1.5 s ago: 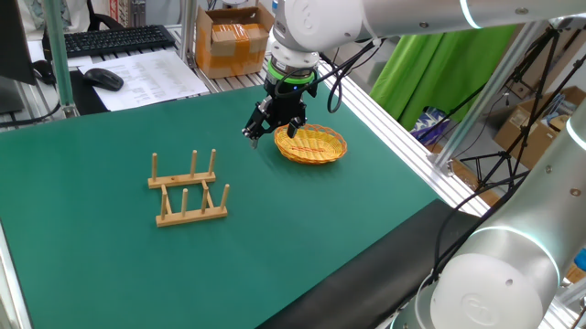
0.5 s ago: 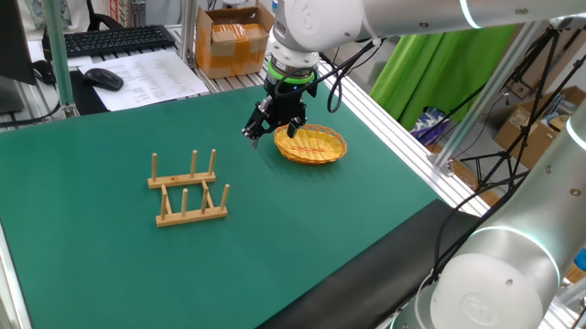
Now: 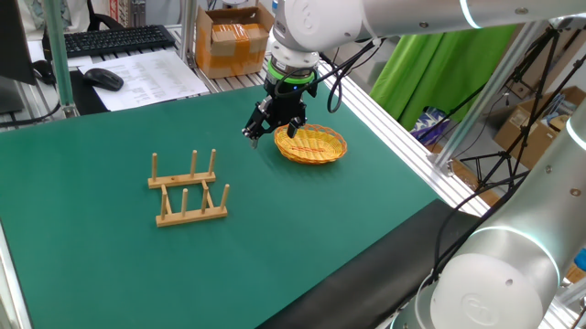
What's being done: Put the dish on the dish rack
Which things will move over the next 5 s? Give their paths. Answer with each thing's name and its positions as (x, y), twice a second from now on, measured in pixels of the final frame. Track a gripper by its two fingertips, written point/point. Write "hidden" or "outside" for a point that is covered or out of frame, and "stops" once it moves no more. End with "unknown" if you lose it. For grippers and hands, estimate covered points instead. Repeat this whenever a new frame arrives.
gripper: (252, 146)/(288, 136) (253, 147)/(287, 139) (259, 153)/(280, 152) (271, 148)/(274, 149) (277, 144)/(277, 144) (288, 139)/(288, 139) (295, 131)/(295, 131) stops

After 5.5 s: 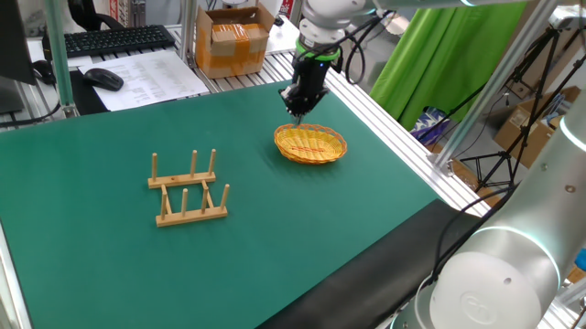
gripper: (295, 122)/(295, 122) (302, 111)/(302, 111) (318, 101)/(318, 100) (322, 104)/(329, 100) (323, 105)/(333, 99) (323, 105)/(334, 99) (322, 104)/(333, 98) (322, 104)/(333, 98) (322, 105)/(334, 98) (311, 102)/(321, 99) (313, 106)/(322, 102)

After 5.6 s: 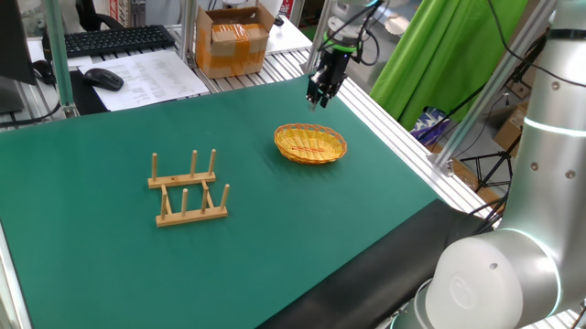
gripper: (311, 109)/(321, 106) (311, 108)/(321, 105) (311, 107)/(320, 104) (310, 106)/(321, 105) (308, 106)/(321, 106) (303, 108)/(319, 105) (303, 111)/(317, 105) (302, 114)/(315, 107) (294, 119)/(306, 112) (289, 123)/(302, 116) (285, 126)/(298, 119)

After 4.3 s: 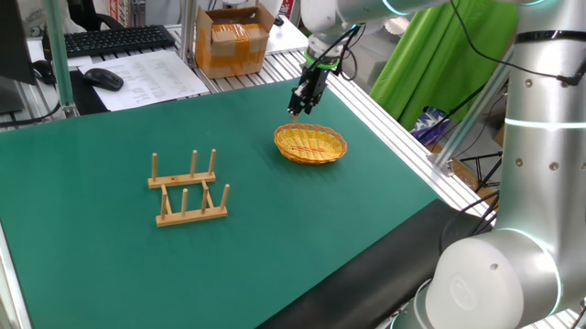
yellow oval wicker dish: (310, 144) (310, 144) (310, 144) (306, 143) (305, 143) (300, 144) (287, 144) (283, 147) stops
gripper: (292, 121)/(305, 114) (287, 124)/(300, 117) (284, 127)/(297, 120) (280, 130)/(296, 122) (280, 131)/(295, 123) (283, 129)/(294, 123) (289, 128)/(292, 126) (292, 132)/(293, 131) (296, 130)/(297, 129) (299, 130)/(300, 130) (305, 132)/(305, 132)

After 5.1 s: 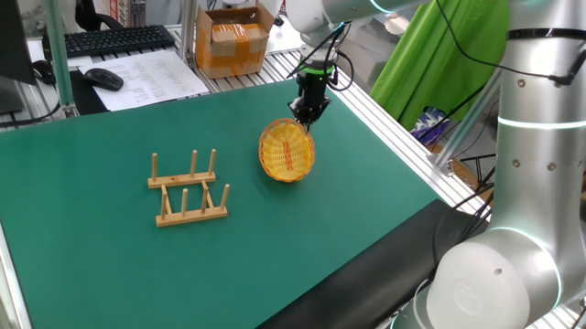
gripper: (305, 132)/(305, 132) (307, 130)/(308, 130) (306, 130)/(307, 130) (305, 130)/(306, 130) (305, 130)/(306, 130) (305, 129)/(306, 129) (312, 117)/(313, 117) (313, 116)/(321, 116) (316, 125)/(329, 125) (314, 130)/(327, 130) (314, 130)/(328, 130)

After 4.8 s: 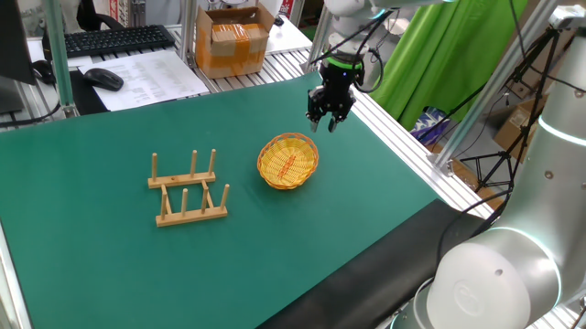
gripper: (314, 130)/(328, 130) (314, 131)/(328, 130) (311, 139)/(324, 138) (308, 142)/(321, 142) (303, 144)/(316, 145) (305, 145)/(318, 145) (306, 152)/(318, 153) (299, 156)/(316, 158) (302, 156)/(314, 157) (307, 154)/(309, 154) (305, 150)/(308, 150)

